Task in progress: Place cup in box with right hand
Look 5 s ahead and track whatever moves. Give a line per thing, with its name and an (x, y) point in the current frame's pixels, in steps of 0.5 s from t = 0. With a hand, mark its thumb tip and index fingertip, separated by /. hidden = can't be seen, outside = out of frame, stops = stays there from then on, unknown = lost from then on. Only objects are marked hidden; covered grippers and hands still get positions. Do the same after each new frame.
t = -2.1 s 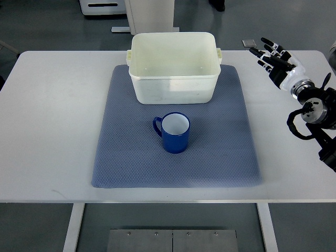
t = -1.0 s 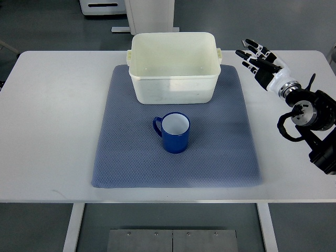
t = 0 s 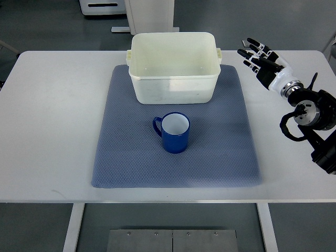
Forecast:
right robot hand: (238, 51)/(247, 39) (236, 51)/(245, 39) (234, 50)/(243, 37) (223, 53)/(214, 28) (194, 75)/(171, 40) (165, 112)/(148, 80) (167, 128)/(150, 99) (169, 132)/(155, 104) (171, 137)/(157, 110) (171, 142)/(157, 115) (173, 144)/(163, 111)

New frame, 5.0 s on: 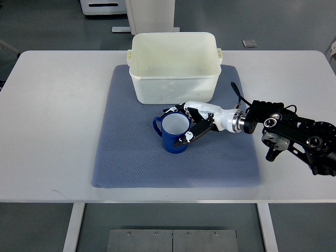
blue mug: (174, 132) (174, 132) (178, 117) (187, 75) (186, 39) (187, 34) (184, 44) (183, 49) (178, 57) (159, 80) (158, 86)
right robot hand: (173, 144)/(163, 111) (170, 141)/(165, 113) (173, 124)/(171, 96) (184, 81)/(184, 50) (178, 43)/(184, 13) (176, 35)/(187, 10) (172, 45)/(185, 21) (171, 52)/(183, 27) (170, 58)/(180, 31) (175, 54)/(176, 27) (199, 40)/(204, 14)

